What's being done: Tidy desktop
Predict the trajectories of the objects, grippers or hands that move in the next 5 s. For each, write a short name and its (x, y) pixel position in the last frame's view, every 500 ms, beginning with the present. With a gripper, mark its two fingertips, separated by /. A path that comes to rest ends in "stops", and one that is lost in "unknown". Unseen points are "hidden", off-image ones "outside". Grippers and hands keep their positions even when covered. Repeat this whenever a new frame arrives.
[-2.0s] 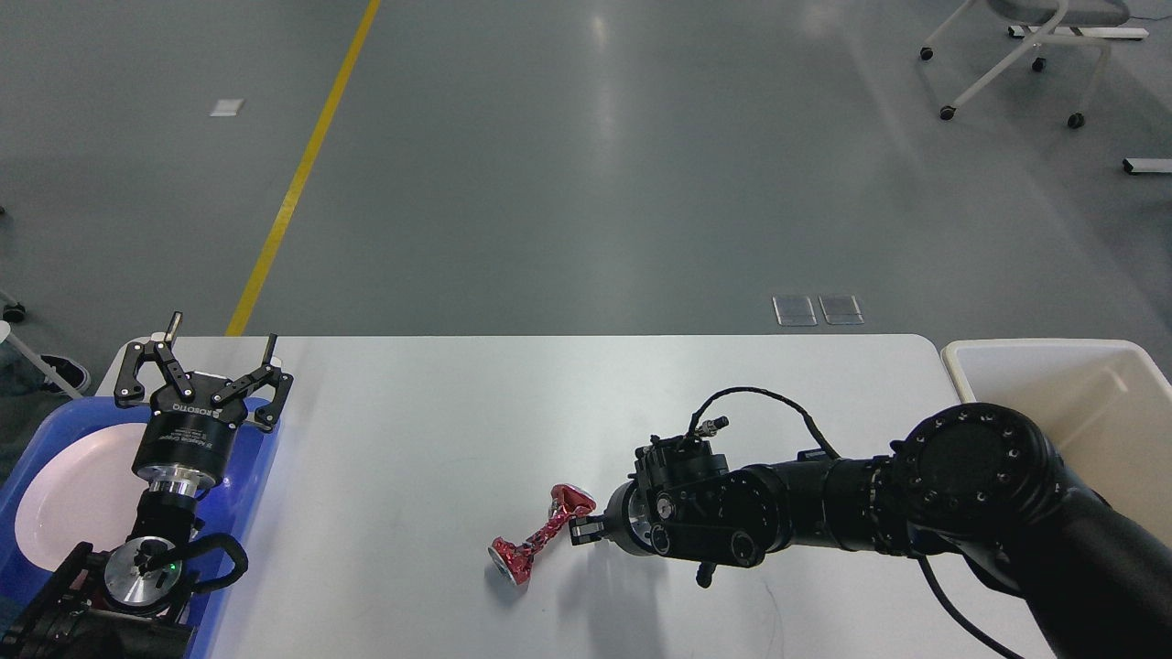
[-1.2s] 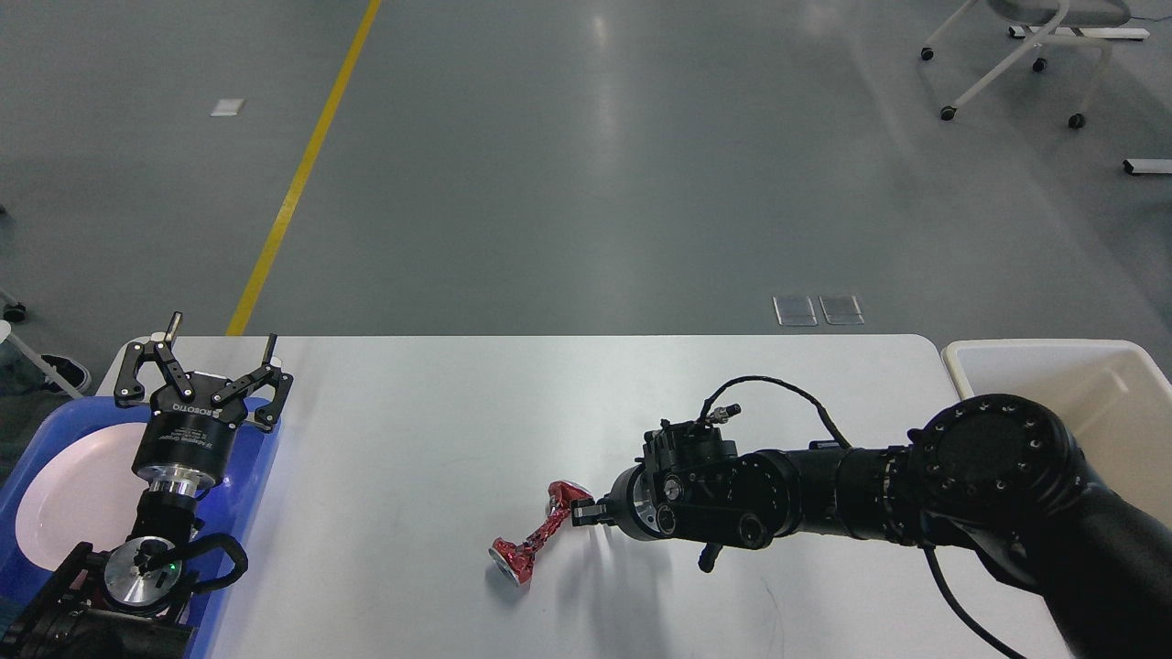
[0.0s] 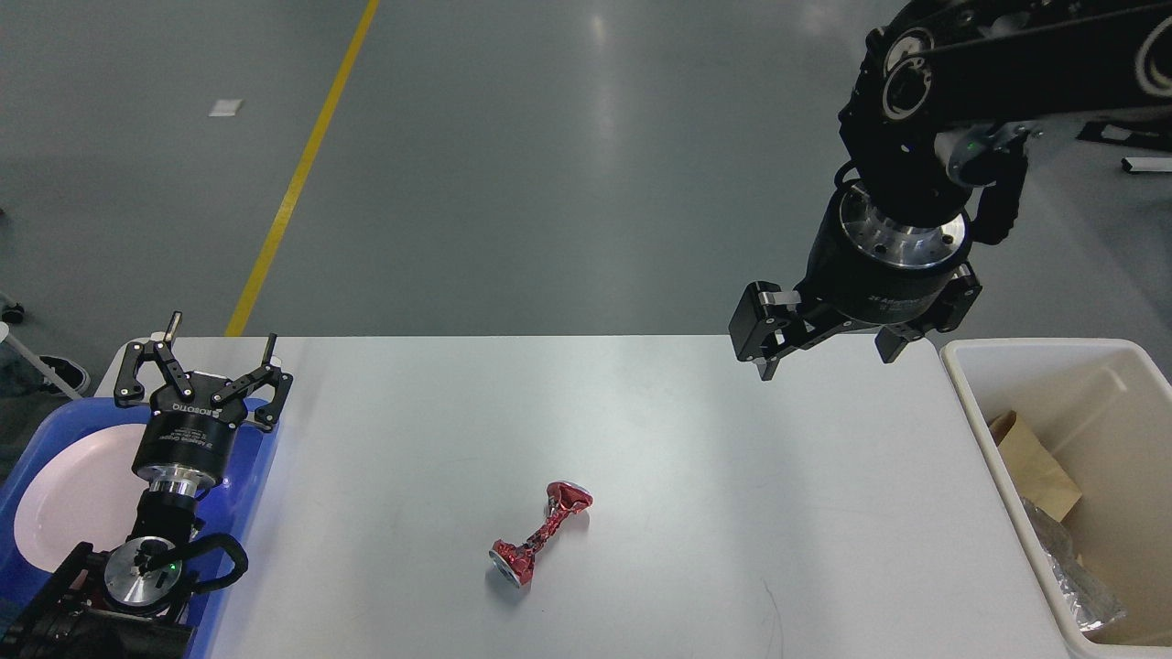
crushed red can: (540, 531) (540, 531) (540, 531) (540, 531) (540, 531) (540, 531) (540, 531) (538, 530) (536, 532) (534, 532) (566, 515)
robot's right gripper: (763, 366)/(872, 351) (683, 397)/(787, 411) (549, 480)/(615, 541) (533, 502)/(583, 560) (539, 505)/(573, 566) (527, 492)/(552, 549) (522, 505)/(539, 547) (524, 522)/(539, 555) (527, 541)/(530, 547) (526, 547)/(526, 547) (546, 519)/(546, 519)

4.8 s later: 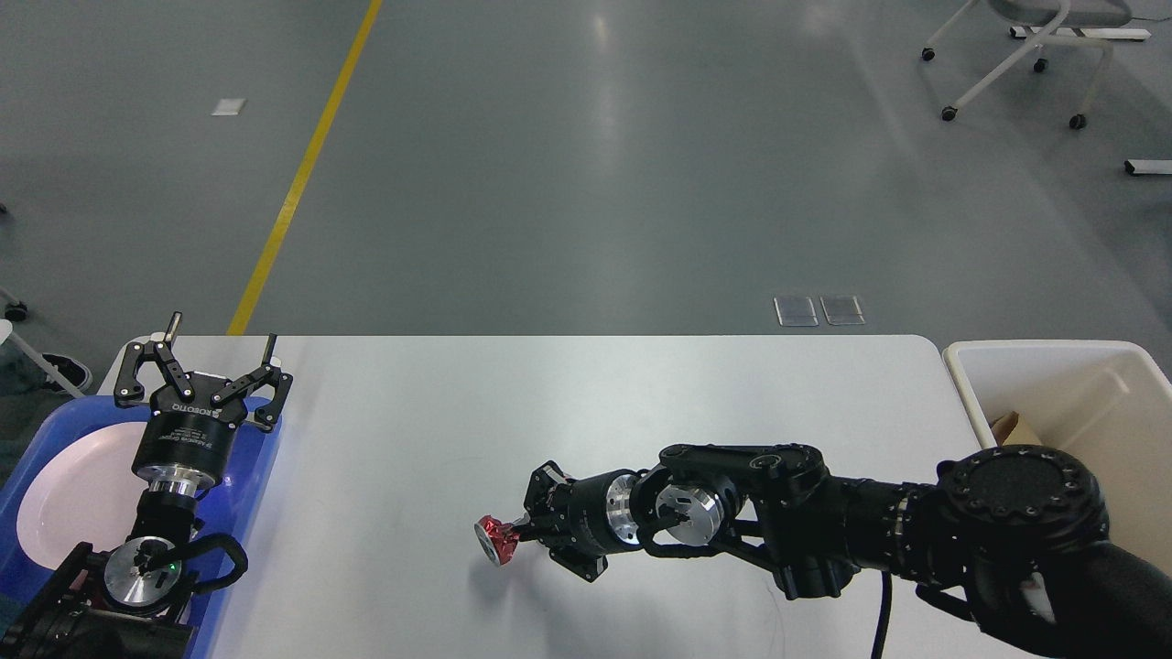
crushed red can: (533, 524) (606, 505) (726, 491) (828, 399) (963, 372) (1108, 383) (1151, 471) (1124, 520) (1094, 524) (1064, 518) hidden
robot's right gripper: (525, 527)/(525, 527) (610, 519)/(610, 519) (751, 497)/(751, 497) (840, 416)/(840, 416) (919, 370)/(919, 370) (1170, 379)/(1170, 379) outside (1132, 540)/(1132, 540) (1100, 516)/outside (1098, 505)/outside (1155, 356)/(1166, 431)

